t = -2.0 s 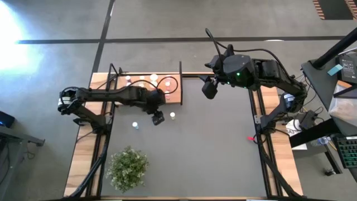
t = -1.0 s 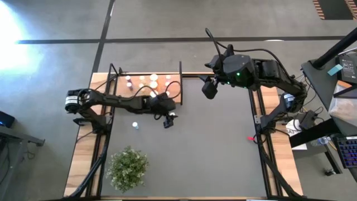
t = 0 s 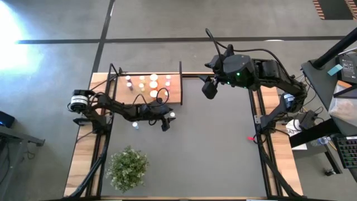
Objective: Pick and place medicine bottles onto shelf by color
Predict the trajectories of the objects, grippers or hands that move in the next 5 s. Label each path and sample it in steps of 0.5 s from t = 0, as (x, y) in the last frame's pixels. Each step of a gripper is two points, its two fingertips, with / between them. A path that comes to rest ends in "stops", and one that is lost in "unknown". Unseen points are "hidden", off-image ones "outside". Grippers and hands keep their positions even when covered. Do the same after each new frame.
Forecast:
yellow bottle with white cap: (173, 116) (173, 116) (175, 114) (163, 109) (148, 105) (143, 100) (142, 98) stops
robot's left gripper: (173, 111)/(176, 118) (173, 113)/(174, 116) (175, 112)/(176, 115) (165, 106)/(166, 109) (148, 102)/(150, 104) (142, 99)/(145, 100) (141, 97)/(144, 98) (139, 95)/(142, 96) (139, 96)/(143, 97) (138, 94)/(144, 96) (139, 87)/(145, 90)

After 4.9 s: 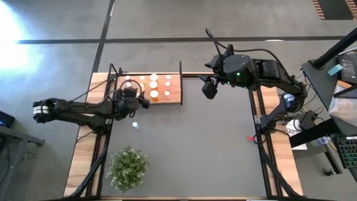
robot's left gripper: (138, 90)/(144, 92) (149, 94)/(154, 97) (140, 116)/(146, 119) (133, 120)/(139, 123) (132, 122)/(138, 125) (132, 124)/(137, 126) (134, 124)/(137, 126) (134, 117)/(135, 120) (130, 104)/(131, 107) (129, 97)/(129, 100) (129, 94)/(130, 98)

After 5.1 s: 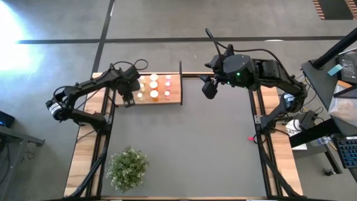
robot's left gripper: (129, 94)/(130, 97) (127, 93)/(129, 97) (127, 91)/(129, 97) (129, 84)/(132, 90) (127, 75)/(131, 81) (127, 76)/(131, 81) (125, 79)/(128, 84) (128, 83)/(130, 88) (132, 86)/(134, 91) stops

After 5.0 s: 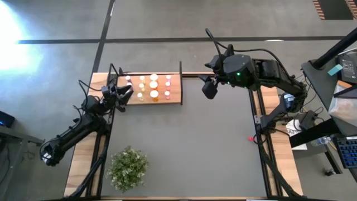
robot's right gripper: (204, 74)/(210, 65) (204, 74)/(210, 65) (207, 77)/(213, 69) (214, 79)/(219, 70) (229, 84)/(235, 76) (233, 88)/(239, 81) (240, 86)/(245, 80) (239, 86)/(245, 81) (236, 87)/(242, 82) (237, 86)/(243, 82) (240, 85)/(246, 81)

